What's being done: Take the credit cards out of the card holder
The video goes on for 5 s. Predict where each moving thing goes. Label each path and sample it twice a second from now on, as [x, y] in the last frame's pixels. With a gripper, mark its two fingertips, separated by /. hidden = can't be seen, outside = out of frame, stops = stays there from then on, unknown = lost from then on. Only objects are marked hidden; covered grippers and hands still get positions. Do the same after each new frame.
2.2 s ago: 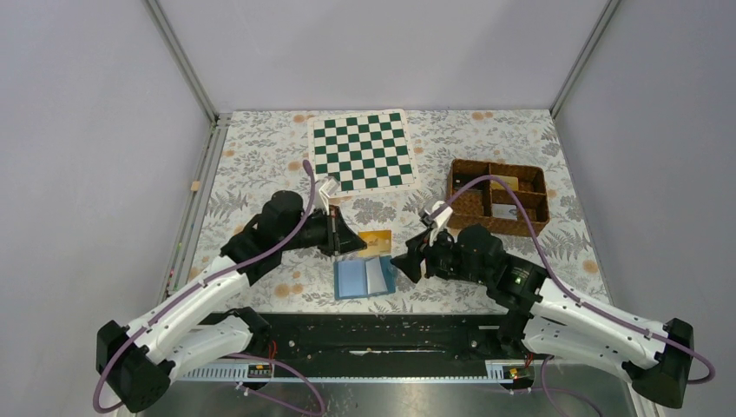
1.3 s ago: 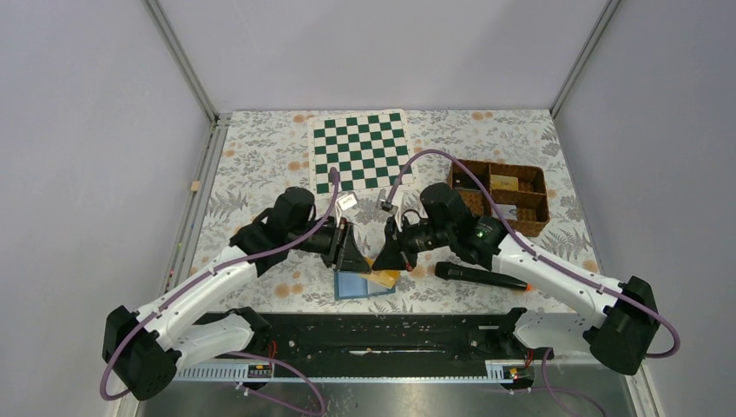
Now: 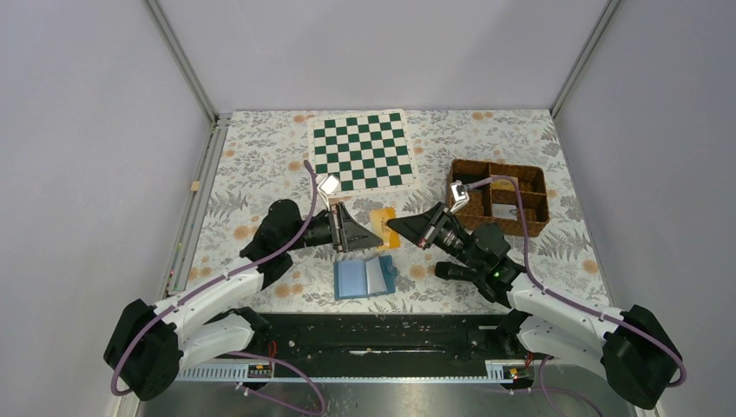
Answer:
orange credit card: [384, 228] [383, 241] [377, 263] [375, 270] [377, 272] [378, 273] [404, 248] [445, 205] [479, 183] [507, 175] [507, 173]
robot's left gripper: [381, 240]/[383, 240] [381, 251]/[381, 251] [370, 276]/[370, 276] [369, 279]/[370, 279] [371, 280]/[371, 280] [371, 281]/[371, 281] [368, 275]/[375, 279] [347, 259]/[367, 269] [326, 244]/[352, 257] [323, 247]/[350, 259] [321, 250]/[349, 261]
robot's right gripper: [388, 221]/[388, 221] [387, 229]/[392, 226] [390, 245]/[394, 240] [382, 247]/[384, 244] [380, 254]/[382, 251] [381, 256]/[381, 256] [384, 251]/[384, 251] [436, 195]/[436, 195] [509, 168]/[509, 168] [521, 168]/[521, 168] [520, 164]/[520, 164]

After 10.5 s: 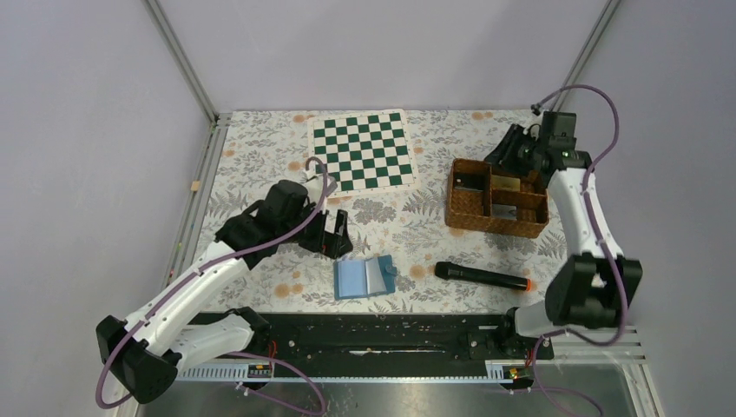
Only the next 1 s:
robot's left gripper: [323, 235]/[352, 246] [323, 223]/[352, 230] [318, 223]/[344, 231]
robot's right gripper: [485, 161]/[494, 165] [461, 223]/[490, 226] [478, 249]/[506, 250]

